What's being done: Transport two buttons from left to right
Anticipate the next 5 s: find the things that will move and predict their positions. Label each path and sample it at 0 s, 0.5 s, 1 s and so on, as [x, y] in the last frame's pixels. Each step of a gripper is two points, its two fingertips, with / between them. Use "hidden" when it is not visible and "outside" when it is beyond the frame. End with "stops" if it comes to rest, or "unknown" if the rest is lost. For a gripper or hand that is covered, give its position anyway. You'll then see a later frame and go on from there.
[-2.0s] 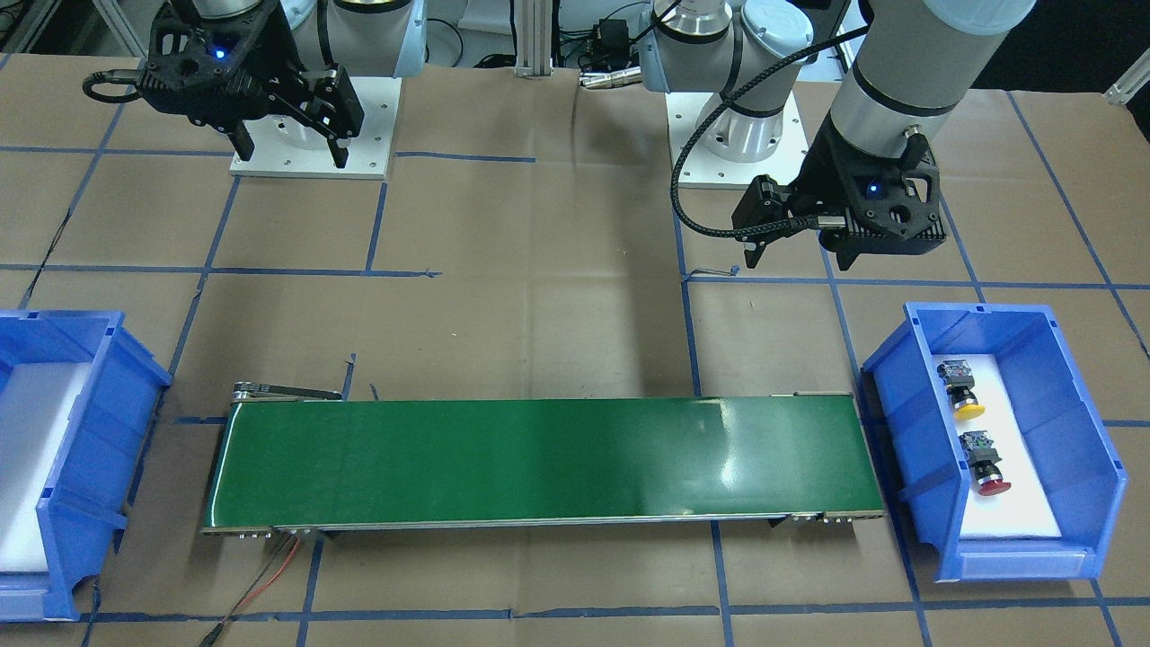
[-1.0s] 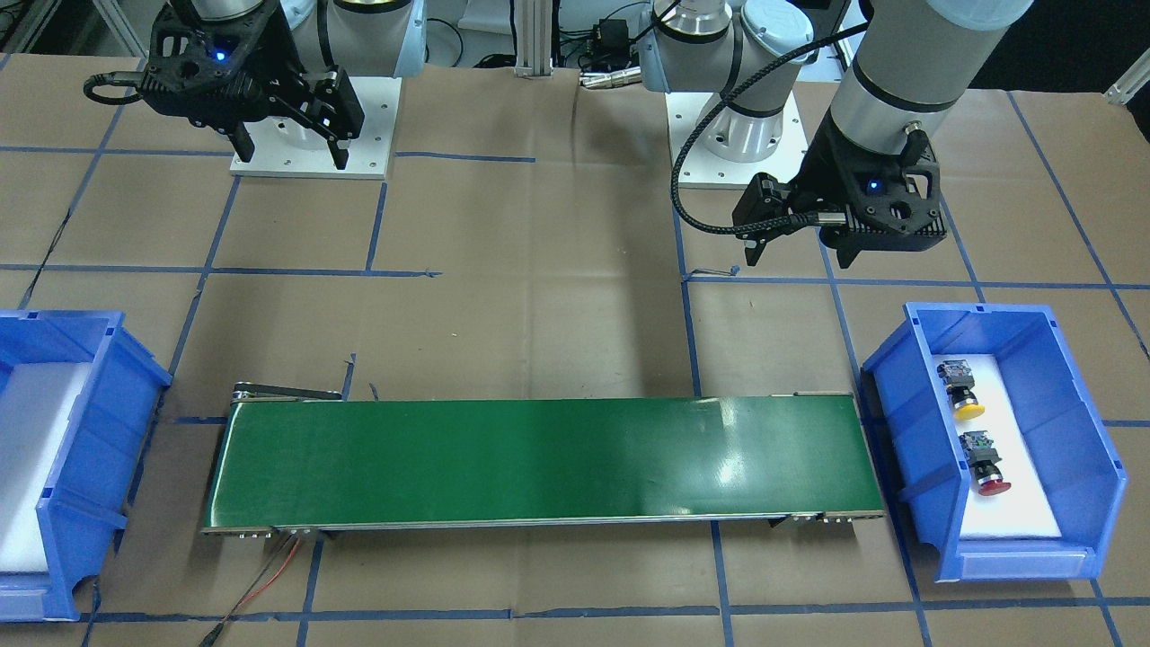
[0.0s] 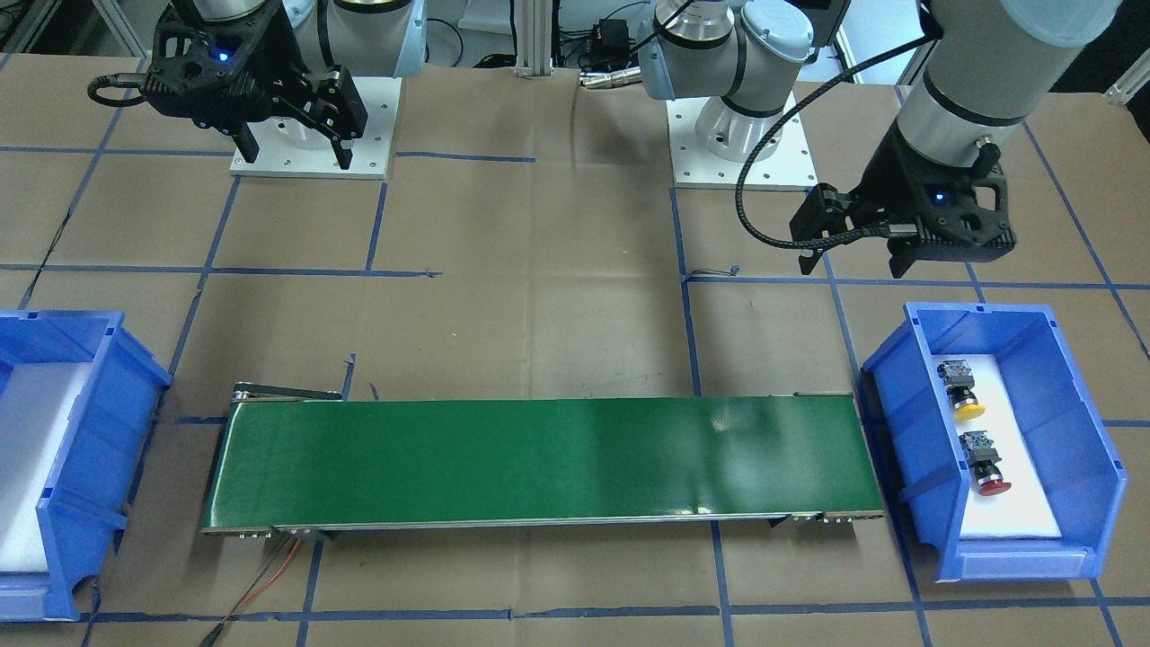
yellow push button: [961, 388] [961, 388] [961, 388] [961, 388] [961, 388] [961, 388] [962, 388] [966, 387] [970, 387] [984, 388] [1013, 391]
robot's left gripper: [891, 273]/[808, 269] [1021, 275]/[941, 270] [1081, 280]/[1009, 279] [1070, 330]/[1001, 330] [1030, 358]/[968, 360] [1007, 372]/[946, 372] [998, 383]/[939, 383] [985, 389]/[928, 389] [971, 392]/[936, 393] [986, 394]/[959, 394] [1064, 378]/[1034, 378]

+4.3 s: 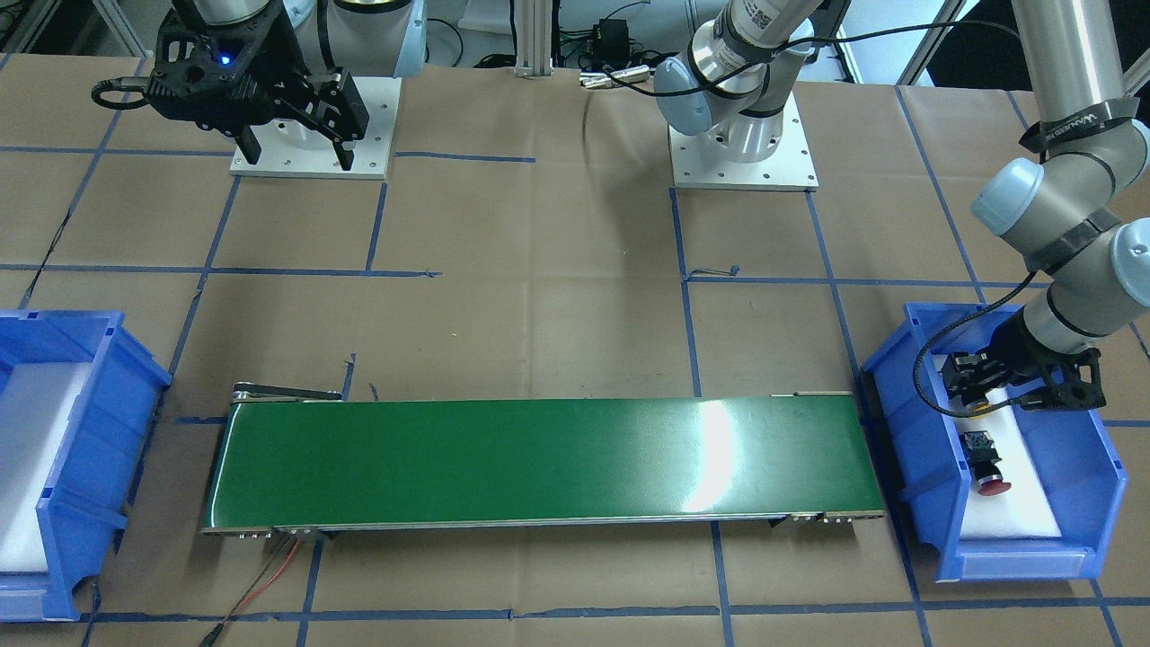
yellow push button: [972, 386] [1000, 390] [1029, 393] [1035, 398] [914, 417] [833, 429] [811, 433] [802, 439] [792, 446] [775, 446] [759, 447]
robot's left gripper: [971, 393]/[945, 394] [1026, 388]/[998, 388] [1095, 375]/[1063, 374] [1037, 404]/[1000, 400] [897, 417]/[861, 414] [832, 426]/[800, 423] [816, 435]/[786, 432] [814, 445]/[783, 442] [853, 450]/[787, 444] [898, 412]/[818, 404] [925, 383]/[841, 377]

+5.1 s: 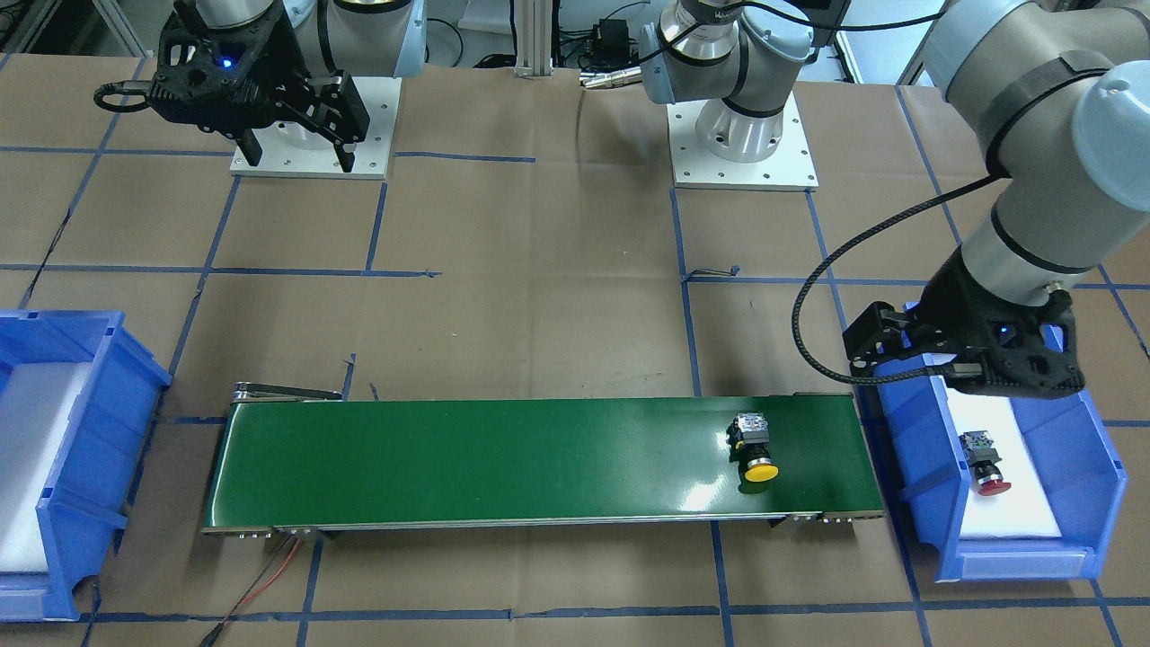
yellow push button: [755, 448] [739, 448] [723, 448] [708, 448] [694, 448] [680, 448] [665, 448] [649, 449] [634, 449] [618, 450] [602, 451]
red push button: [983, 462] [983, 462] [983, 462] [983, 462] [983, 462] [983, 462] [986, 462] [989, 463] [992, 464] [990, 433] [988, 403]
robot's left gripper: [941, 381]/[856, 375] [1043, 379]/[962, 375] [1097, 393]/[1019, 390] [1083, 439]/[1012, 437] [1055, 461]/[987, 459] [1025, 469]/[961, 468] [1014, 471]/[953, 469] [1007, 472]/[961, 471] [1000, 473]/[977, 473] [1038, 448]/[1013, 447] [1066, 389]/[1037, 387]

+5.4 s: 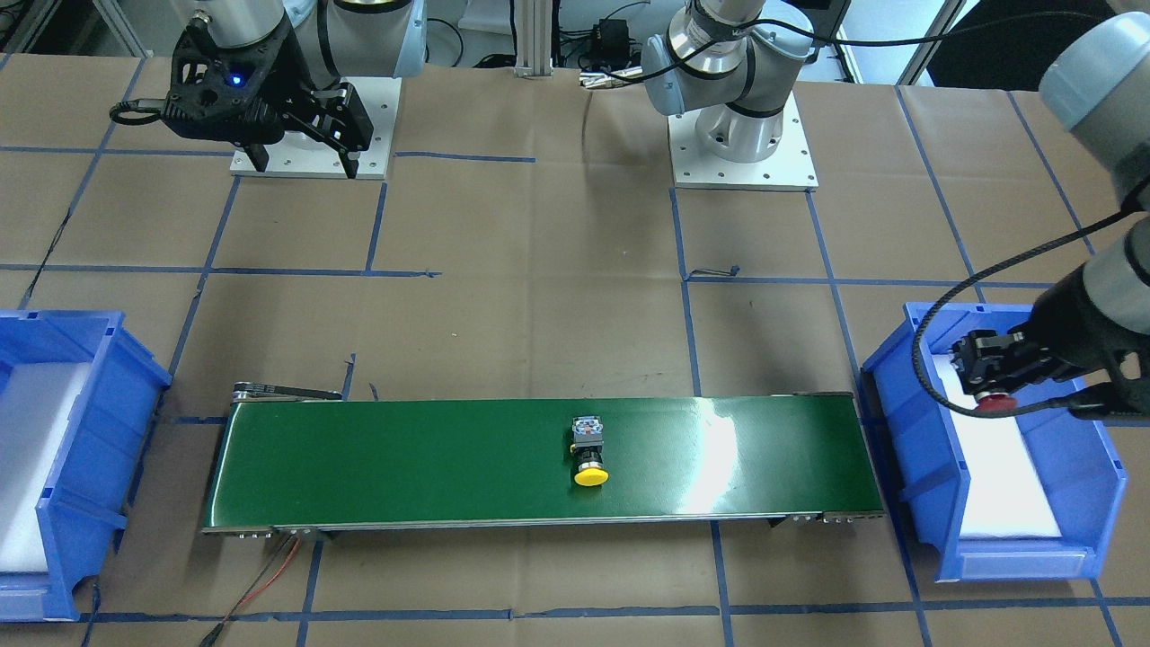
yellow push button: [588, 451] [572, 451] [555, 451] [537, 451] [519, 451] [501, 452] [483, 452] [465, 453] [447, 454] [429, 455] [411, 455]
red push button: [986, 377] [888, 391] [846, 417] [844, 448] [841, 455] [831, 455] [821, 455] [808, 455] [791, 455] [775, 455] [758, 455]
robot's left gripper: [999, 387]/[968, 387] [875, 396]/[845, 397] [850, 429]/[821, 428] [857, 458]/[830, 456] [852, 464]/[826, 462] [846, 463]/[820, 461] [862, 461]/[806, 457] [898, 436]/[819, 429] [891, 338]/[806, 332] [850, 271]/[764, 271] [830, 260]/[744, 259]
robot's right gripper: [352, 174]/[269, 168] [352, 178]/[270, 171] [354, 217]/[273, 210] [363, 303]/[284, 298] [370, 372]/[292, 368] [370, 405]/[291, 401] [391, 412]/[316, 408] [407, 430]/[333, 427] [420, 435]/[348, 433] [431, 443]/[359, 440] [438, 448]/[367, 444]

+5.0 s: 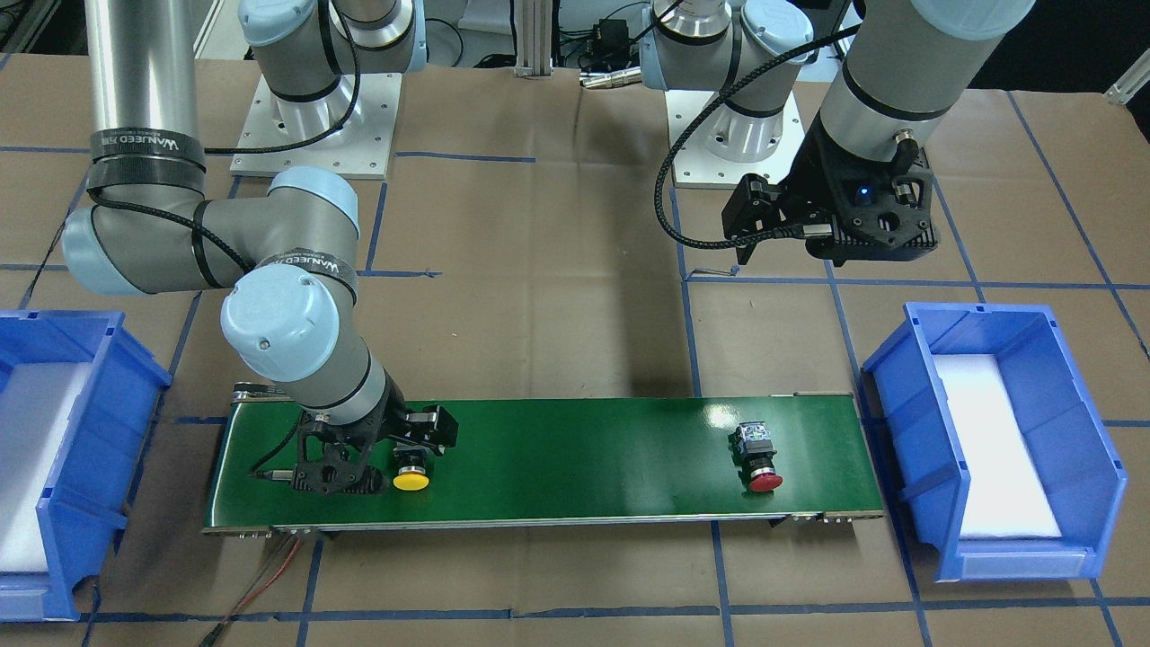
yellow push button: [411, 455] [392, 456] [372, 456] [232, 436] [43, 406] hidden hidden hidden hidden [50, 407] [52, 406]
red push button: [758, 455] [739, 456] [721, 456] [702, 457] [685, 458] [667, 458] [648, 458] [630, 459] [611, 460] [592, 460] [572, 460]
robot's right gripper: [438, 448]/[367, 444] [418, 449]/[349, 443] [393, 439]/[361, 437] [328, 437]/[290, 436] [83, 386]/[36, 386] outside [1, 391]/outside [38, 402]/[3, 405] [69, 402]/[36, 406] [70, 393]/[38, 396] [73, 391]/[40, 393]

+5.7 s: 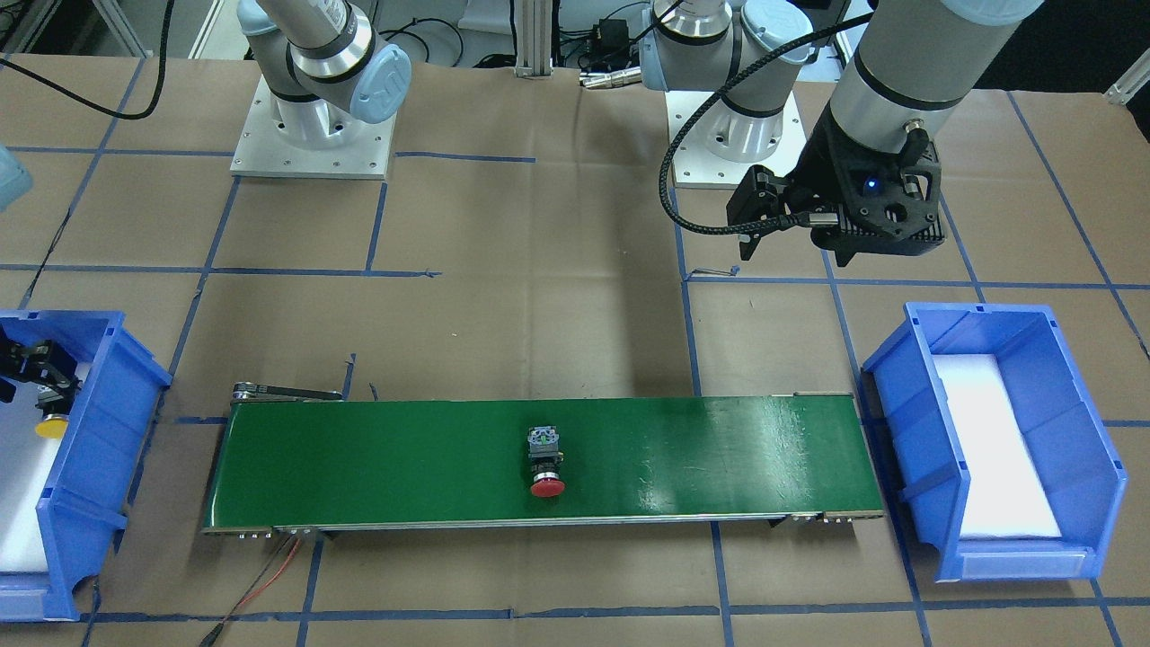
red push button: [544, 460] [526, 461] [508, 461] [490, 462] [472, 462] [453, 462] [435, 462] [416, 464] [398, 464] [381, 465] [368, 465]
robot's right gripper: [67, 392]/[13, 395] [24, 385]/outside outside [76, 357]/outside [237, 349]/[133, 343] [319, 373]/[229, 371] [354, 403]/[271, 402] [408, 426]/[332, 422] [433, 449]/[360, 446] [419, 457]/[352, 453] [389, 453]/[345, 449]

